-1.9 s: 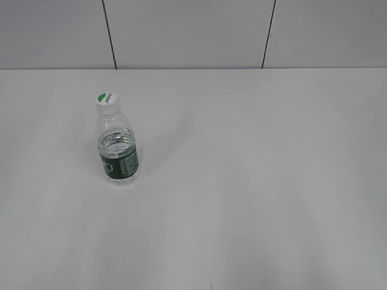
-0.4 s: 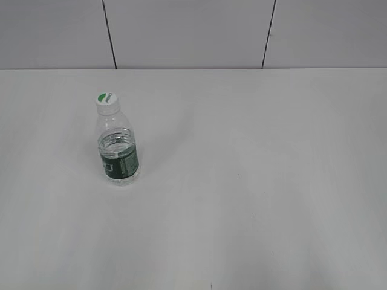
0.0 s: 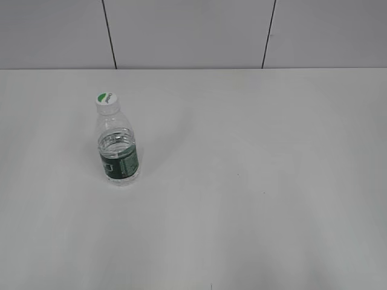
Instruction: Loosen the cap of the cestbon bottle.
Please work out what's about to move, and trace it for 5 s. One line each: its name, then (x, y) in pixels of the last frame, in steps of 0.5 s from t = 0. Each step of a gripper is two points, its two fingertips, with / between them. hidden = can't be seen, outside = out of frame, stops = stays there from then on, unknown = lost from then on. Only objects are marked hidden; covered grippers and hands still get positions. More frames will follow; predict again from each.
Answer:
robot's left gripper: outside outside outside outside outside outside outside outside outside/(33, 112) (56, 140)/(80, 158) (82, 158)/(101, 179)

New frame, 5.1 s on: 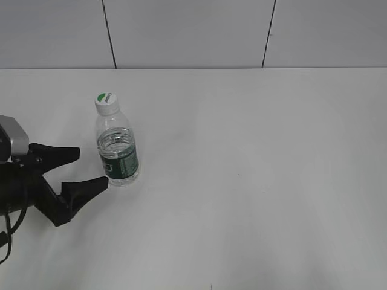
clear water bottle with green label: (117, 143) (117, 143) (117, 143) (118, 144) (122, 149) (126, 157) (158, 153) (176, 151) (209, 144) (223, 164) (223, 163)
white and green bottle cap: (107, 101) (107, 101) (107, 101) (107, 103) (112, 109) (116, 117) (155, 113) (175, 110) (206, 98) (227, 120) (228, 121)
robot's left gripper: (84, 157)/(103, 179) (96, 142)/(112, 164) (117, 143)/(130, 166) (125, 144)/(139, 165) (132, 148)/(141, 164) (137, 157)/(144, 174) (169, 151)/(175, 170) (188, 150)/(195, 168) (220, 146)/(227, 162) (232, 165)/(239, 183) (231, 165)/(239, 184)
robot's right gripper: outside outside outside outside outside outside outside outside outside (307, 79)/(332, 72) (239, 109)/(264, 102)

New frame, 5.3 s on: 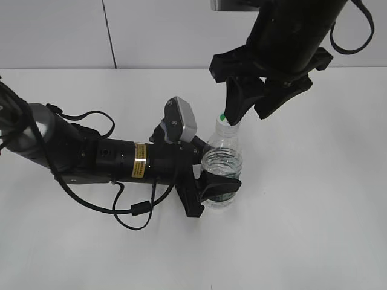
robot's right gripper: (232, 120)/(256, 114) (218, 115)/(242, 110) (215, 127)/(239, 122) (218, 130)/(236, 126) (221, 132)/(231, 122) (229, 134)/(223, 119) (229, 131)/(222, 101) (211, 110)/(242, 105) (214, 118)/(243, 114) (215, 127)/(240, 123) (220, 128)/(235, 122)

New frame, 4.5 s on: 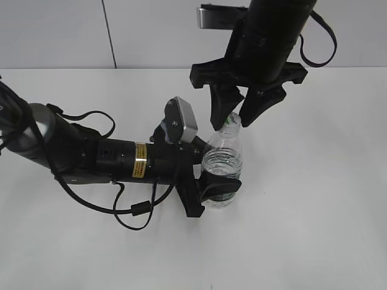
robot's right gripper: (216, 127)/(240, 123) (221, 129)/(235, 121) (233, 132)/(221, 116) (232, 132)/(219, 117) (226, 137)/(208, 106) (211, 108)/(233, 90) (213, 108)/(242, 105) (215, 112)/(244, 109) (213, 124)/(241, 121) (216, 124)/(238, 122) (217, 124)/(236, 122)

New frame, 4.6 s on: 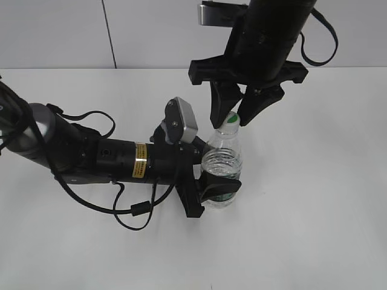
clear water bottle with green label: (223, 163) (223, 163) (223, 163) (223, 163) (223, 163) (221, 161) (201, 147) (192, 140) (191, 139) (190, 136) (187, 131)
white and green bottle cap: (228, 121) (228, 120) (228, 119) (229, 118) (239, 96) (237, 90) (264, 80) (318, 67) (301, 111) (286, 126) (281, 125)
robot's left gripper: (231, 165)/(238, 184) (231, 165)/(238, 184) (231, 165)/(238, 184) (231, 164)/(238, 184) (231, 164)/(238, 184) (230, 163)/(237, 182) (204, 143)/(212, 159) (201, 141)/(209, 157) (200, 139)/(209, 155) (200, 139)/(209, 155) (195, 129)/(205, 144)
robot's right gripper: (216, 124)/(238, 122) (217, 124)/(236, 122) (231, 130)/(226, 114) (239, 127)/(223, 114) (246, 106)/(230, 90) (235, 99)/(235, 82) (238, 91)/(251, 82) (308, 69)/(324, 66) (294, 119)/(309, 120) (276, 131)/(289, 131) (271, 122)/(284, 121)

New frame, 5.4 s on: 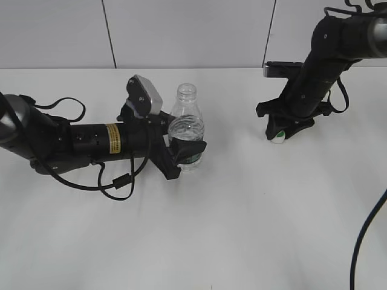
clear water bottle with green label: (186, 129) (186, 129) (187, 130) (186, 130) (189, 138) (186, 138) stops
white and green bottle cap: (278, 136) (271, 139) stops
robot's left gripper: (195, 129)/(205, 144) (195, 129)/(205, 144) (195, 129)/(205, 145) (191, 128)/(203, 152) (182, 143)/(187, 170) (151, 148)/(154, 173) (116, 126)/(125, 144) (89, 90)/(107, 105) outside/(22, 77) outside outside
robot's right gripper: (270, 138)/(282, 137) (257, 142)/(278, 140) (257, 141)/(280, 139) (258, 136)/(281, 134) (259, 139)/(283, 137) (264, 143)/(288, 140) (272, 145)/(295, 141) (282, 111)/(308, 106) (306, 88)/(334, 81) (321, 65)/(351, 57) (348, 62)/(381, 53)

